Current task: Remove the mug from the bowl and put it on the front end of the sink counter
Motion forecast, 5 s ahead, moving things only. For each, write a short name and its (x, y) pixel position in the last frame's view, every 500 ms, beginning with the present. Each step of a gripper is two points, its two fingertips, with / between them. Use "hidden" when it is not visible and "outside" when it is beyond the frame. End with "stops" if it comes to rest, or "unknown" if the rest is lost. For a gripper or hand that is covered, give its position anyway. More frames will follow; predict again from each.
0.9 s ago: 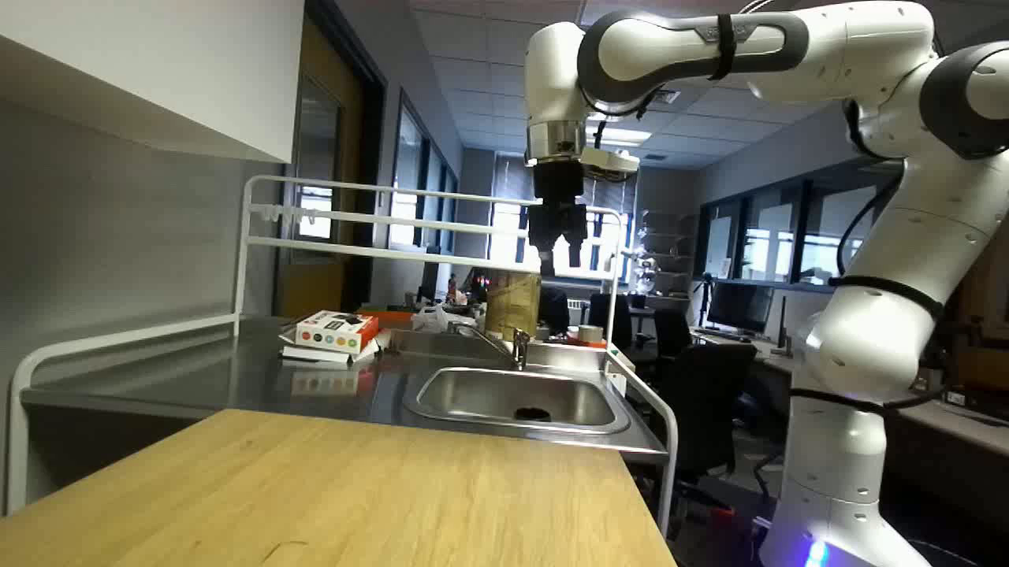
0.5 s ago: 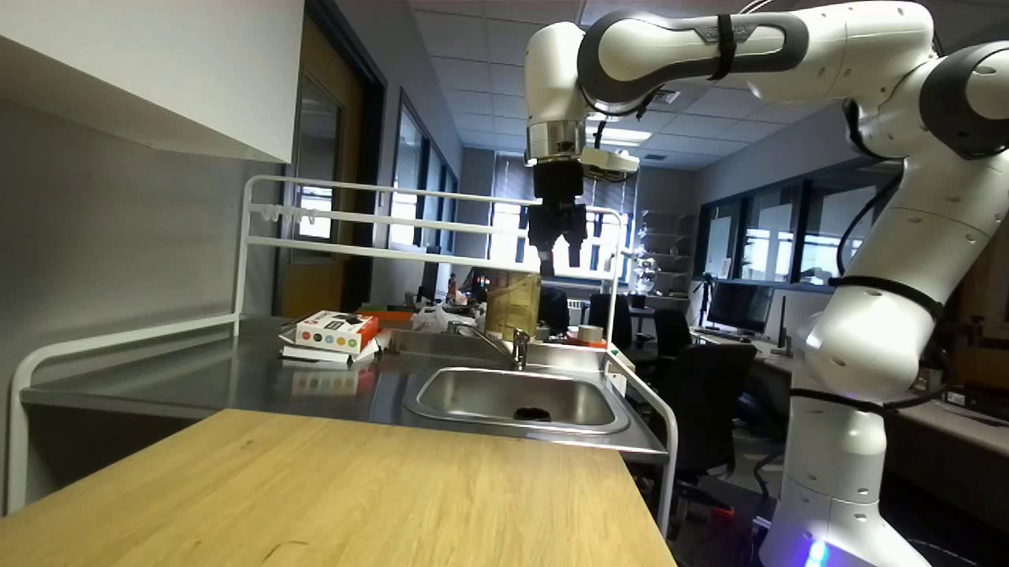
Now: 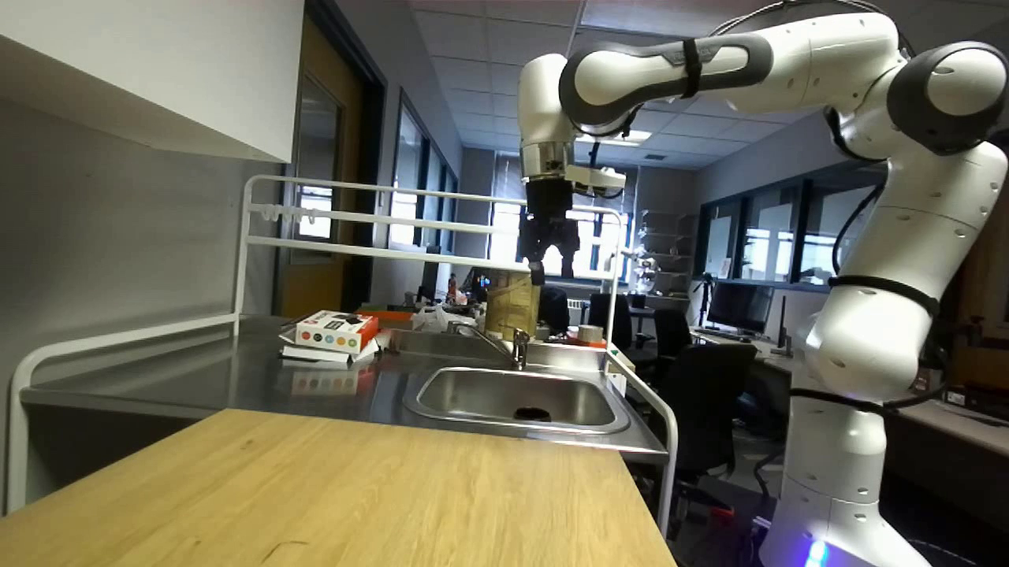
brown mug: (531, 433) (531, 433) (531, 433) (531, 433) (531, 433) (531, 433) (532, 433) (533, 427) (523, 407) (508, 386) (486, 375)
gripper: (566, 276)/(539, 282) (544, 303)/(514, 306) (523, 332)/(490, 331) (531, 369)/(496, 368) (534, 393)/(499, 394) (541, 413)/(506, 415) (536, 427)/(515, 428) (522, 425)/(519, 425) (511, 406)/(507, 406) (492, 372)/(488, 372) (470, 355)/(465, 355)

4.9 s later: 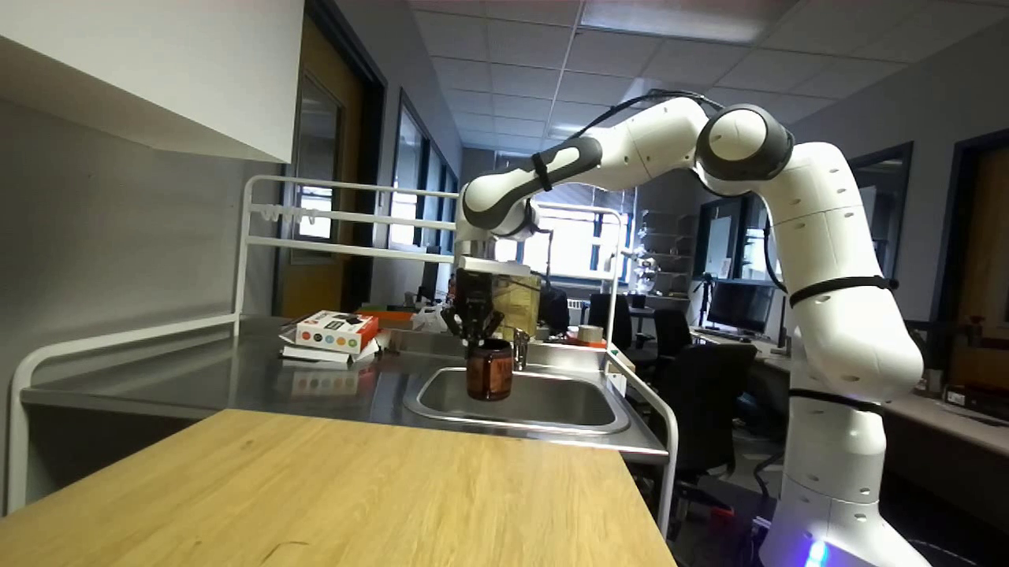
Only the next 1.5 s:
brown mug: (489, 370) (477, 387) (473, 397) (474, 400)
gripper: (474, 357)/(469, 357) (461, 367)/(457, 367) (455, 383)/(450, 384) (478, 398)/(450, 405)

